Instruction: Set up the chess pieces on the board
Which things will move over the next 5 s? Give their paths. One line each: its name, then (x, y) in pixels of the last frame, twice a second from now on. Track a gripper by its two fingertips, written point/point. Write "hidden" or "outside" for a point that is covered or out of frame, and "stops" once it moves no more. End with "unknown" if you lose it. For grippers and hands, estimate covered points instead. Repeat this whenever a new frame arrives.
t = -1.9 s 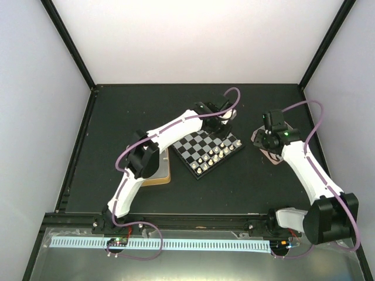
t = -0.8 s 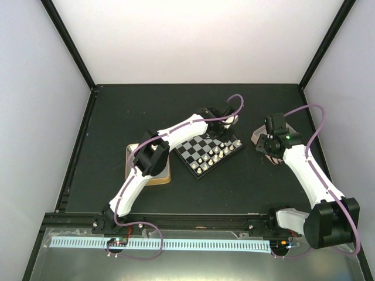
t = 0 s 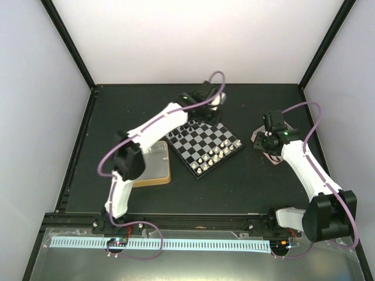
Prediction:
left gripper: (218, 124)/(212, 125) (162, 146)/(160, 152) (160, 152)/(158, 162) (160, 156)/(157, 169) (163, 152)/(161, 166) (164, 152)/(162, 163) (167, 153)/(165, 161) (182, 149)/(179, 154) (198, 145)/(193, 147) (206, 144)/(201, 145) (208, 145)/(202, 146)

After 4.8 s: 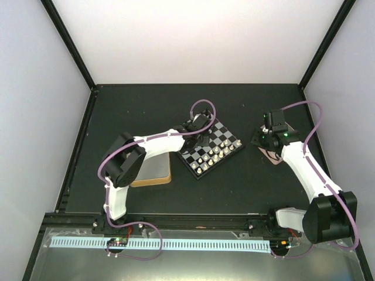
white pawn: hidden hidden hidden (201, 142) (201, 142) (201, 142) hidden hidden hidden (231, 139) (231, 139)
left gripper: (207, 145)/(202, 146) (208, 146)/(202, 146) (197, 142)/(191, 144) (160, 133)/(159, 140) (152, 132)/(153, 141) (152, 132)/(153, 141) (154, 131)/(154, 141) (155, 131)/(155, 141) (156, 132)/(156, 141) (157, 132)/(157, 142) (152, 133)/(152, 145)
right gripper: (255, 133)/(252, 143) (256, 130)/(253, 140) (245, 128)/(244, 137) (206, 136)/(211, 139) (198, 141)/(204, 141) (196, 138)/(202, 139) (197, 140)/(203, 140) (199, 142)/(204, 142) (212, 140)/(217, 140) (225, 137)/(230, 138) (237, 139)/(242, 144)

